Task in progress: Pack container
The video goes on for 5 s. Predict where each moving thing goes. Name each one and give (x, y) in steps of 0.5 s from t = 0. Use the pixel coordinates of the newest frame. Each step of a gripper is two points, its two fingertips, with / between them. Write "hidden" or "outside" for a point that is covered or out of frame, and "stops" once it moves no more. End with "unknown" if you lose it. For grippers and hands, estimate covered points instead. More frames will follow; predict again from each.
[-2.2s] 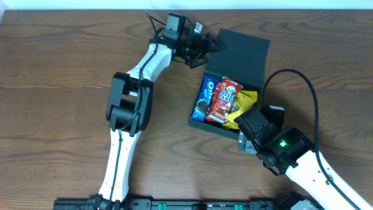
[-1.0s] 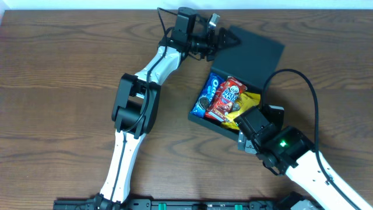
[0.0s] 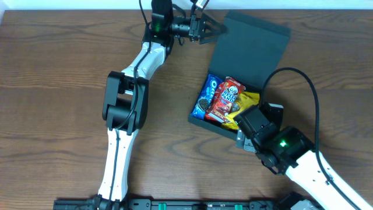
dark green hinged box: (241, 75) (240, 76) (239, 78) (237, 80) (234, 85) stops
robot's left gripper: (223, 35)/(225, 31) (224, 32)/(224, 30) (226, 36)/(226, 30) (221, 34)/(221, 28) (227, 46)/(228, 39) (190, 14)/(188, 10) (196, 15)/(195, 2) (197, 9)/(196, 2) (178, 32)/(202, 30) (178, 45)/(201, 50) (194, 41)/(214, 41)
robot's right gripper: (246, 133)/(278, 140) (248, 124)/(281, 130) (250, 124)/(284, 129) (257, 124)/(291, 131) (261, 123)/(295, 130) (260, 125)/(294, 131) (253, 128)/(286, 134) stops

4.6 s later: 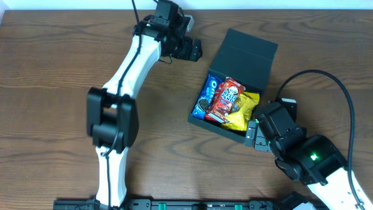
dark green hinged box: (234, 86) (234, 86) (234, 86) (234, 86) (238, 87) (240, 89) (241, 90) (248, 87) (248, 93) (240, 105) (233, 116)
robot's left gripper: (179, 51)/(201, 54) (197, 40)/(217, 40) (208, 49)/(227, 48) (214, 58)/(232, 55) (225, 55)/(242, 53) (231, 52)/(246, 51) (232, 50)/(242, 49) (235, 56)/(247, 60) (232, 60)/(244, 66) (214, 75)/(229, 86) (194, 61)/(215, 79)

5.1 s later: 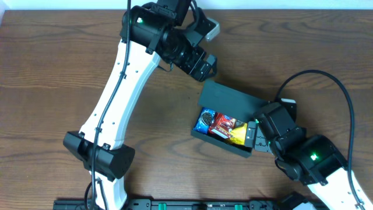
robot's left gripper: (192, 56)/(214, 73) (188, 52)/(213, 67) (176, 52)/(203, 67) (162, 58)/(191, 75) (160, 78)/(185, 91) (169, 87)/(192, 99) (178, 110)/(201, 122) (189, 119)/(211, 131) (189, 120)/(211, 130) (191, 116)/(215, 124) (191, 116)/(215, 124)
robot's right gripper: (252, 129)/(286, 134) (252, 129)/(286, 134) (252, 129)/(286, 133) (250, 134)/(285, 136) (262, 150)/(297, 154) (253, 146)/(283, 155) (249, 147)/(279, 156) (248, 147)/(278, 156) (250, 145)/(279, 153) (246, 139)/(276, 147) (232, 157)/(261, 160)

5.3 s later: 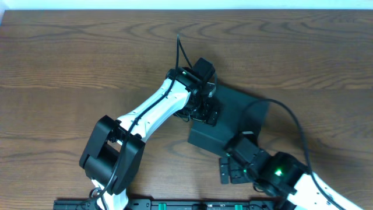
dark green hinged box: (228, 122) (228, 122) (228, 122) (229, 121) (229, 119) (229, 119) (230, 114) (231, 109) stops
robot's left gripper: (191, 116)/(215, 124) (191, 116)/(215, 124) (191, 116)/(214, 124) (191, 116)/(214, 124) (191, 116)/(215, 123) (190, 118)/(215, 123) (190, 116)/(216, 120) (186, 112)/(212, 115) (176, 95)/(203, 100) (136, 95)/(169, 106) (126, 122)/(157, 132)
robot's right gripper: (222, 169)/(251, 167) (215, 179)/(244, 176) (214, 169)/(242, 168) (213, 167)/(240, 166) (217, 160)/(244, 159) (224, 157)/(252, 159) (235, 148)/(262, 155) (240, 140)/(266, 150) (240, 127)/(270, 132) (265, 145)/(297, 148) (272, 145)/(305, 149)

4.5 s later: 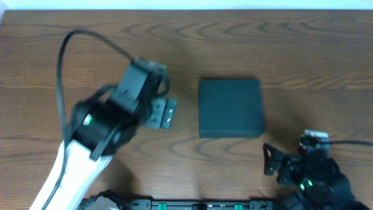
robot's left gripper: (136, 95)/(169, 106) (126, 122)/(157, 132) (118, 127)/(150, 136) (118, 128)/(150, 136) (118, 128)/(150, 136) (118, 128)/(150, 136) (118, 128)/(150, 136) (105, 143)/(136, 143) (100, 158)/(129, 154) stops
robot's right gripper: (265, 145)/(297, 148) (272, 145)/(305, 149) (275, 145)/(307, 149) (304, 152)/(333, 168) (280, 150)/(312, 155) (271, 155)/(301, 157) stops

